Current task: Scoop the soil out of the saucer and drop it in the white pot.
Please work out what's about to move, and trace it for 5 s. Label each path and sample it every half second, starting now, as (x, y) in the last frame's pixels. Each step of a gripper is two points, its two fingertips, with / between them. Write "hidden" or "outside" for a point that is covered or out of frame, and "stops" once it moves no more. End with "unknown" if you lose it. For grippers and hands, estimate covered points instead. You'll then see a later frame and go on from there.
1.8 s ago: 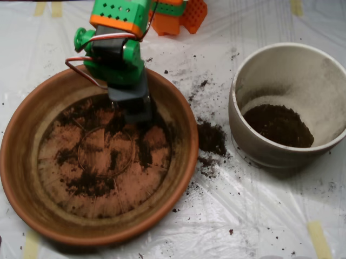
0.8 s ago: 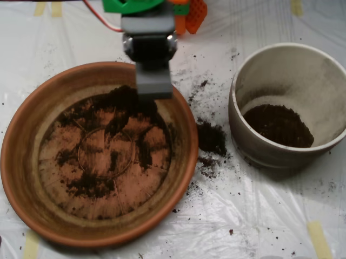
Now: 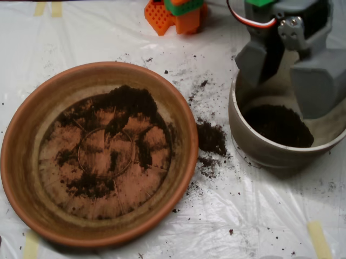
grey scoop gripper: (259, 85)/(315, 117) (182, 91)/(192, 144) (117, 110)/(83, 174) (105, 124)/(75, 193) (98, 138)/(72, 200) (94, 136)/(77, 188) (98, 129)/(90, 163) (112, 121)/(102, 157) (113, 122)/(89, 188) (114, 129)/(97, 193) (113, 129)/(106, 165)

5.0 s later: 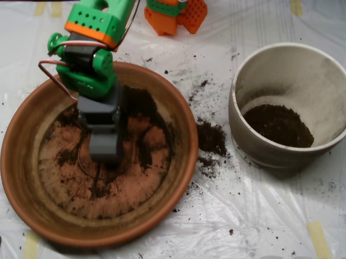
grey scoop gripper: (113, 129)/(106, 163) (119, 121)/(115, 145) (125, 114)/(123, 126) (139, 103)/(139, 108) (184, 96)/(188, 103) (246, 100)/(254, 109) (265, 95)/(315, 126) (221, 81)/(262, 122) (185, 75)/(197, 91) (184, 78)/(190, 87) (190, 83)/(196, 91)

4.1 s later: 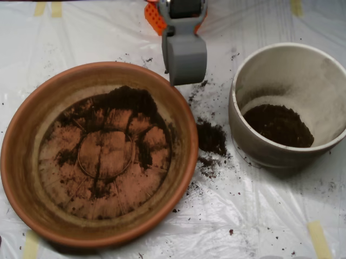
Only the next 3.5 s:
grey scoop gripper: (178, 74)/(185, 84) (185, 79)/(191, 88) (192, 83)/(197, 92) (196, 87)/(200, 95) stops

